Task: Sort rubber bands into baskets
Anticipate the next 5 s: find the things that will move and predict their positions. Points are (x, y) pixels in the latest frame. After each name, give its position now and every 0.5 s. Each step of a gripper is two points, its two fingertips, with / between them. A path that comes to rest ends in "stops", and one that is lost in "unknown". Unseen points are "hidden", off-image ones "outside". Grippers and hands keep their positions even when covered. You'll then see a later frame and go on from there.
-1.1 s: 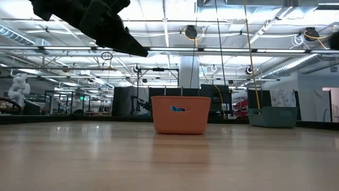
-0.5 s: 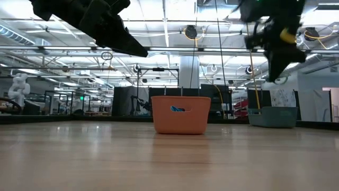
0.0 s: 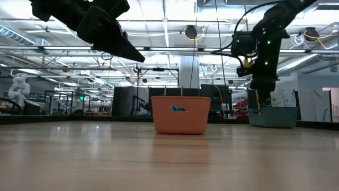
robot's left gripper: (144, 60)/(143, 59) (144, 60)/(143, 59) (144, 60)/(142, 59) (115, 25)/(108, 17) (101, 21)/(96, 16) (110, 45)/(111, 43) (113, 58)/(114, 55) (105, 68)/(106, 61) (103, 59)/(103, 52) (97, 60)/(97, 53) (96, 65)/(96, 58)
robot's right gripper: (262, 102)/(262, 102) (268, 104)/(268, 103) (265, 103)/(267, 99) (245, 83)/(247, 85) (230, 50)/(229, 55) (233, 47)/(231, 50) (236, 61)/(233, 65) (253, 77)/(249, 82) (260, 69)/(256, 73) (260, 64)/(256, 68) (262, 60)/(257, 64)

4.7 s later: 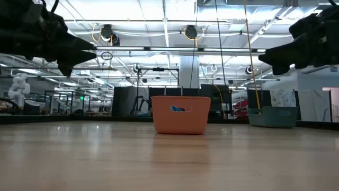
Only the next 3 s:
robot's left gripper: (97, 56)/(94, 48) (96, 67)/(96, 60) stops

